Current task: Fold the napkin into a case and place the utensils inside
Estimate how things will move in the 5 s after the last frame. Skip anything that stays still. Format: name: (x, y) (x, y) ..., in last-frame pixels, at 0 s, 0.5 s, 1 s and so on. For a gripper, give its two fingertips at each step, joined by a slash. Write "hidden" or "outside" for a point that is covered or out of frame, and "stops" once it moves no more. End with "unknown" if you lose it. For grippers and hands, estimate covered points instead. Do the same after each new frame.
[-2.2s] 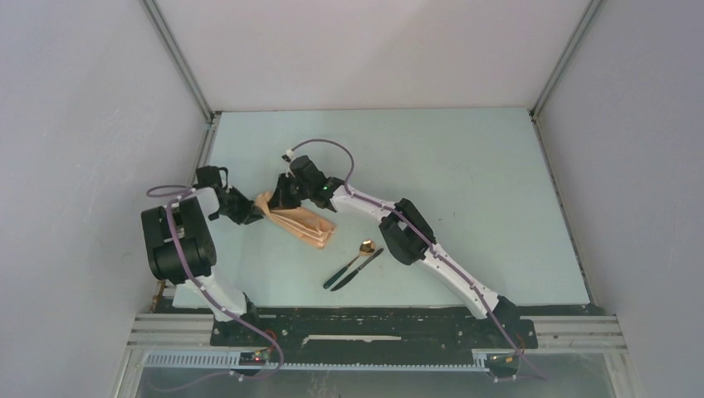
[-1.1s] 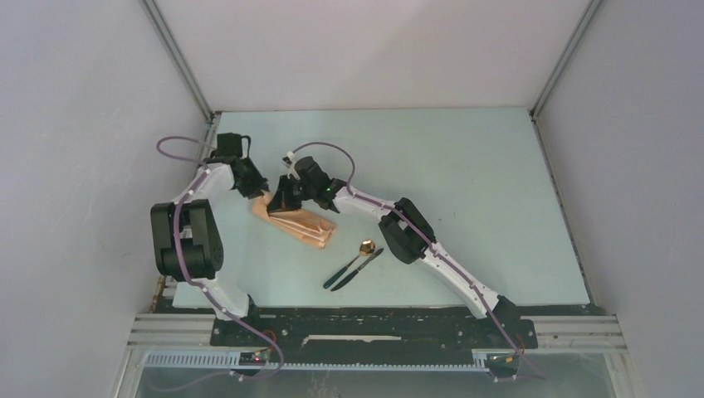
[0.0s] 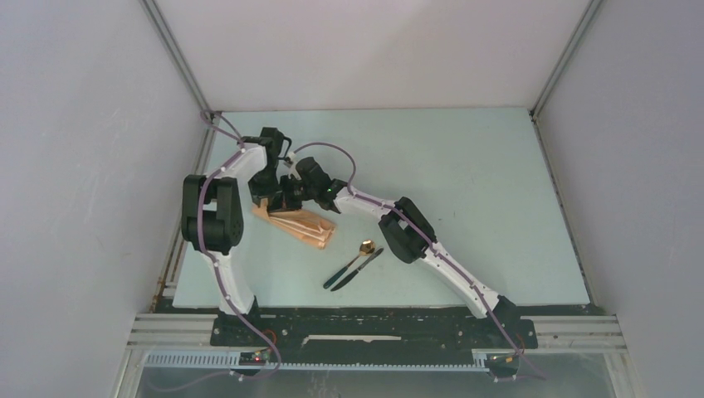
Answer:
robot's left gripper: (259, 205)/(268, 204) (253, 207)/(260, 207) (258, 201)/(263, 201) (248, 207)/(253, 205) (264, 209)/(264, 209) (259, 209)/(261, 207) (268, 204)/(268, 204) stops
robot's right gripper: (268, 212)/(268, 212) (268, 212)/(268, 212) (268, 212)/(268, 212) (269, 211)/(269, 211) (269, 211)/(269, 211) (269, 211)/(269, 211) (269, 209)/(273, 210) (296, 211)/(308, 202) (306, 229)/(310, 215) (310, 228)/(313, 216) (304, 222)/(309, 206)

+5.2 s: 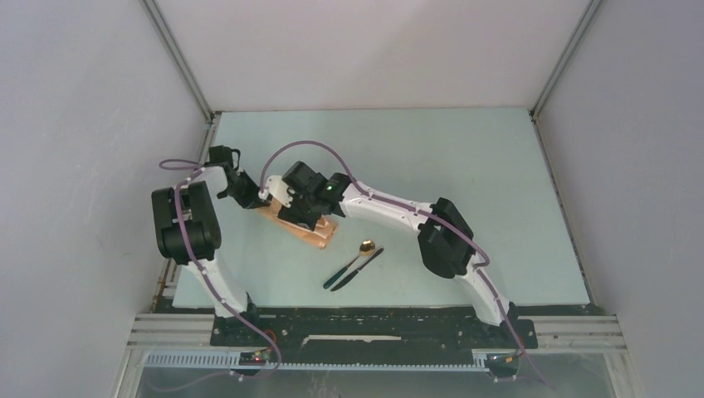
robot's left gripper: (268, 204)/(269, 204) (268, 204)/(269, 204) (268, 204)/(269, 204) (268, 204)/(269, 204) (268, 204)/(269, 203) (267, 205)/(271, 201) (269, 229)/(274, 223) (301, 240)/(303, 237) stops
robot's right gripper: (303, 223)/(308, 205) (310, 226)/(313, 216) (308, 226)/(311, 215) (309, 223)/(312, 213) (308, 224)/(310, 214) (308, 221)/(308, 221) (308, 224)/(308, 224) (309, 226)/(309, 226) (308, 230)/(308, 230) stops

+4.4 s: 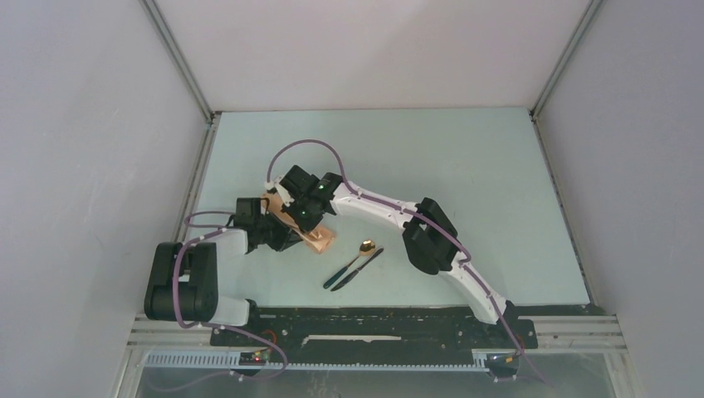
robot's left gripper: (303, 237)/(303, 237) (301, 239)/(301, 238) (282, 225)/(283, 224) (293, 220)/(293, 220) (292, 223)/(292, 223) (292, 223)/(292, 223) (290, 223)/(290, 223) (291, 224)/(291, 224) (290, 224)/(290, 224) (274, 200)/(276, 197) (241, 181)/(245, 177)
robot's right gripper: (304, 231)/(304, 231) (305, 235)/(305, 235) (306, 235)/(306, 235) (303, 236)/(306, 235) (290, 223)/(298, 220) (302, 239)/(307, 238) (290, 256)/(299, 237) (299, 246)/(304, 226) (299, 236)/(303, 226) stops

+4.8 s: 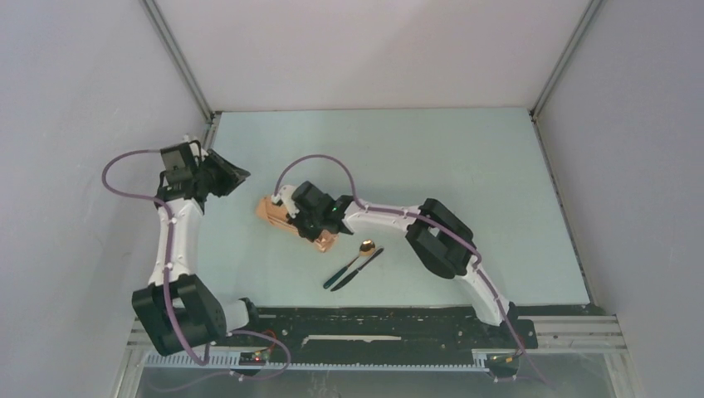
peach cloth napkin: (297, 222) (304, 225) (312, 221) (318, 214) (319, 214) (319, 211) (320, 208) (320, 205) (320, 204) (320, 193) (319, 179)
robot's left gripper: (244, 178)/(248, 173) (248, 198)/(253, 194) (276, 209)/(280, 206) (292, 192)/(296, 189) (290, 217)/(293, 215) (292, 201)/(296, 198) (299, 190)/(303, 187) (299, 180)/(304, 177) (301, 187)/(305, 184) (297, 162)/(302, 159) (296, 158)/(309, 151)
robot's right gripper: (303, 233)/(303, 233) (299, 225)/(299, 225) (322, 212)/(322, 212) (366, 168)/(374, 172) (305, 246)/(312, 243) (329, 221)/(335, 222) (338, 213)/(345, 214) (326, 221)/(337, 219) (318, 240)/(329, 239) (330, 226)/(342, 226) (334, 175)/(348, 178)

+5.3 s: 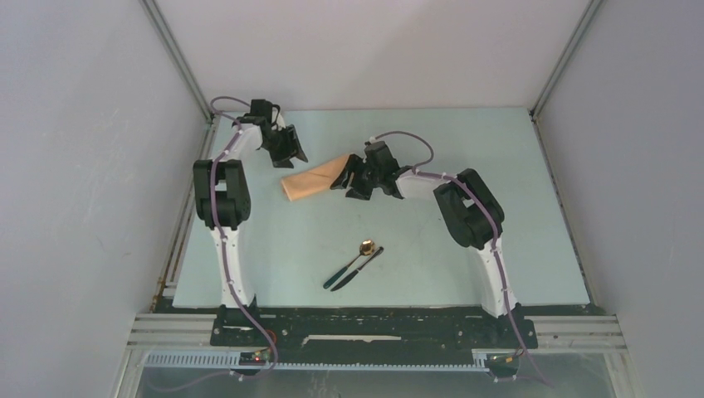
peach cloth napkin: (319, 177) (317, 186) (316, 192) stops
robot's left gripper: (294, 166)/(306, 160) (293, 205)/(300, 198) (287, 223)/(297, 212) (308, 215)/(310, 214) (306, 222)/(311, 216) (306, 217)/(312, 211) (305, 218)/(312, 210) (305, 218)/(312, 210) (288, 195)/(306, 186) (322, 250)/(343, 259) (346, 253)/(356, 259)
robot's right gripper: (332, 187)/(345, 195) (321, 182)/(333, 189) (327, 192)/(341, 197) (310, 200)/(317, 205) (311, 211)/(320, 218) (306, 170)/(314, 177) (301, 169)/(311, 175) (295, 160)/(306, 167) (318, 132)/(332, 144) (395, 171)/(415, 174) (423, 210)/(447, 212)

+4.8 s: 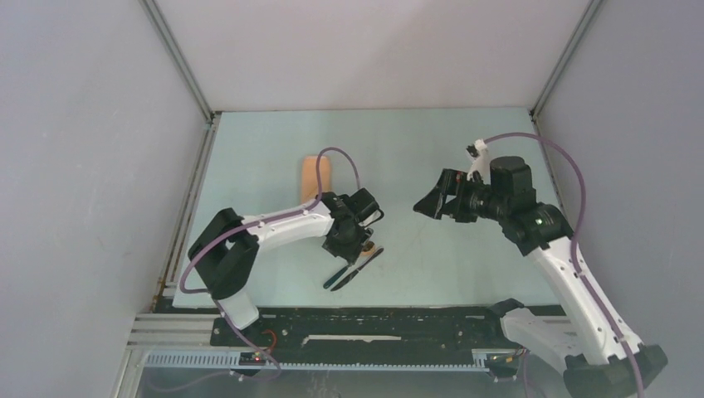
gold spoon with dark handle: (350, 264) (350, 264) (340, 245) (313, 175) (313, 163) (311, 166) (310, 179) (310, 187) (311, 192) (312, 196) (314, 198)
robot's left gripper: (337, 255)/(351, 262) (349, 258)/(355, 261) (346, 247)/(346, 247) (312, 160)/(312, 160) (312, 152)/(312, 152) (312, 169)/(312, 169) (312, 179)/(312, 179) (312, 187)/(312, 187) (313, 189)/(313, 189) (309, 190)/(312, 190) (288, 166)/(302, 164)
robot's right gripper: (415, 207)/(438, 209) (433, 213)/(458, 216) (447, 213)/(476, 216) (445, 213)/(475, 217) (444, 215)/(473, 220) (442, 216)/(471, 220) (440, 219)/(468, 224) (439, 220)/(467, 225) (439, 222)/(467, 226) (439, 222)/(467, 226) (404, 240)/(430, 231)

